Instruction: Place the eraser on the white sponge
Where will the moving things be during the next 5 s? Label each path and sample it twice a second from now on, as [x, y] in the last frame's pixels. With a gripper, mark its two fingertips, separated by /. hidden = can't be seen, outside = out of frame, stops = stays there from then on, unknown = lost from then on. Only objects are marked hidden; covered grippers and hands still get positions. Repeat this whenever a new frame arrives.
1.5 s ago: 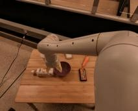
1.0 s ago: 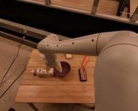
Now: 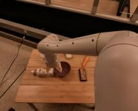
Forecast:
robot's right gripper: [48, 73]/[62, 72] [48, 73]/[62, 72] [48, 73]/[62, 72] [48, 73]/[62, 72] [51, 72]/[64, 71] [62, 72]/[74, 71] [72, 72]/[83, 72] [76, 72]/[87, 73] [77, 73]/[87, 74] [77, 74]/[87, 75] [80, 74]/[85, 75]

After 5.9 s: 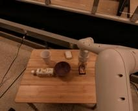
black rectangular eraser: [82, 68] [81, 60] [79, 56] [77, 52] [75, 51] [74, 51] [73, 51] [71, 52] [69, 52] stops
robot's right gripper: [81, 67]/[82, 67] [80, 59]/[81, 59] [78, 54]/[79, 54] [76, 52]/[77, 52] [75, 52]/[76, 52] [73, 51]/[74, 51] [72, 52]/[72, 52] [69, 53]/[70, 53] [68, 53]/[69, 53] [65, 55]/[71, 53] [63, 55]/[73, 51]

